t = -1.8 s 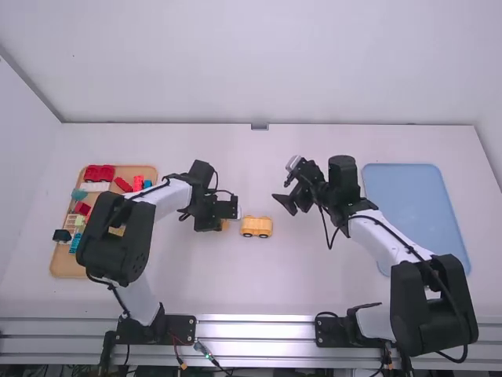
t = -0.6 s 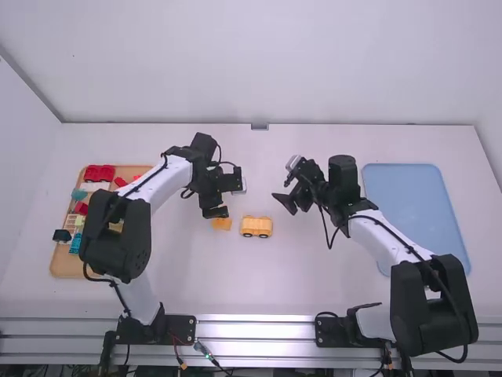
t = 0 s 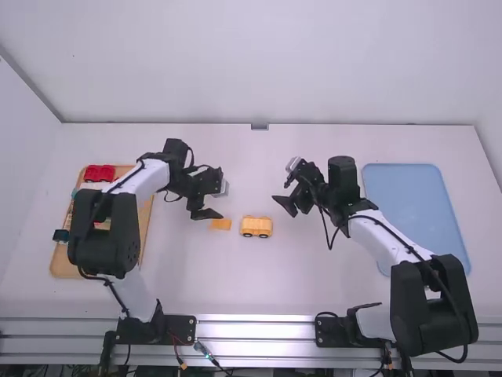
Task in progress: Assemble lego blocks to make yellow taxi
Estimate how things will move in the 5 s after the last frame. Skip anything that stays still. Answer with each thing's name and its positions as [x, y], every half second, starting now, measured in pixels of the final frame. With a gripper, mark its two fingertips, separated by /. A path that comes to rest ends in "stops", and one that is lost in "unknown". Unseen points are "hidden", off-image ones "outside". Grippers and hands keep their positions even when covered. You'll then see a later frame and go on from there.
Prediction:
robot's left gripper: [226, 187]/[223, 217] [224, 192]/[223, 222] [225, 205]/[223, 234] [222, 207]/[220, 234] [224, 214]/[222, 234] [224, 217]/[223, 230] [224, 217]/[223, 232] [219, 217]/[219, 229] [223, 220]/[222, 229] [224, 220]/[223, 229] [224, 215]/[223, 223]
robot's right gripper: [273, 197]/[291, 171] [262, 207]/[276, 179] [259, 217]/[269, 189] [259, 219]/[270, 191] [263, 234]/[272, 207] [261, 238]/[268, 209] [261, 238]/[268, 209] [261, 238]/[268, 209] [261, 238]/[268, 209] [260, 241]/[268, 212] [255, 241]/[262, 213]

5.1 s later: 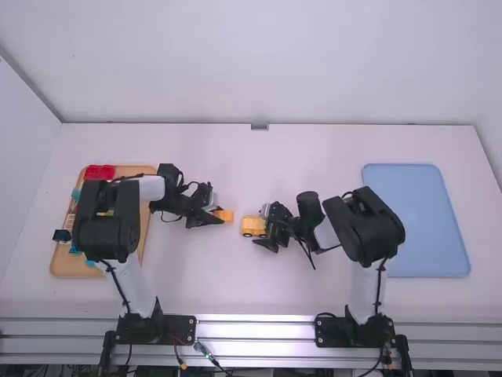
yellow lego brick: [224, 216] [232, 216] [241, 216] [248, 218] [253, 223] [253, 222] [254, 224] stops
robot's left gripper: [224, 213]/[224, 222] [236, 215]/[235, 224] [245, 211]/[244, 220] [246, 214]/[247, 223] [253, 220]/[253, 228] [254, 219]/[254, 228] [254, 220]/[254, 229] stops

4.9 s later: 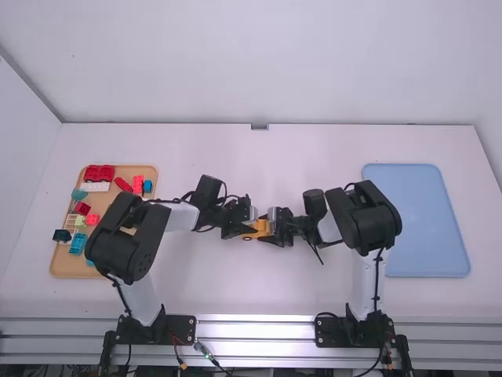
yellow lego car base: [256, 229] [257, 229] [257, 228] [257, 228] [255, 229] [255, 227] [255, 225] [274, 205] [349, 195] [400, 207] hidden
yellow lego brick: [256, 225] [257, 225] [257, 224] [257, 224] [256, 226] [255, 224] [254, 222] [274, 200] [350, 190] [401, 202] hidden
robot's left gripper: [257, 223]/[257, 231] [257, 222]/[258, 230] [257, 221]/[258, 230] [256, 222]/[257, 232] [256, 221]/[257, 234] [253, 220]/[254, 234] [248, 201]/[250, 232] [195, 168]/[214, 192] [175, 169]/[203, 181] [168, 166]/[197, 174] [169, 169]/[198, 177]
robot's right gripper: [258, 238]/[258, 220] [258, 237]/[259, 219] [258, 237]/[259, 219] [257, 237]/[258, 219] [256, 238]/[257, 220] [255, 239]/[256, 221] [255, 238]/[256, 220] [264, 220]/[269, 204] [338, 191]/[355, 182] [393, 212]/[414, 212] [394, 222]/[418, 225]

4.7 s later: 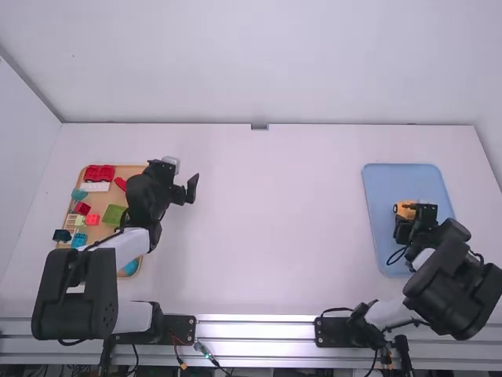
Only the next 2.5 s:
yellow lego car base: [406, 214] hidden hidden hidden hidden [402, 232]
yellow lego brick: [408, 210] hidden hidden hidden hidden [402, 227]
robot's left gripper: [168, 166]/[197, 175] [169, 169]/[198, 178] [170, 170]/[199, 178] [155, 165]/[191, 174] [143, 185]/[175, 189] [156, 218]/[174, 219]
robot's right gripper: [398, 215]/[418, 216] [390, 216]/[422, 219] [370, 198]/[403, 197] [337, 178]/[375, 165] [351, 172]/[388, 165] [355, 199]/[376, 199]

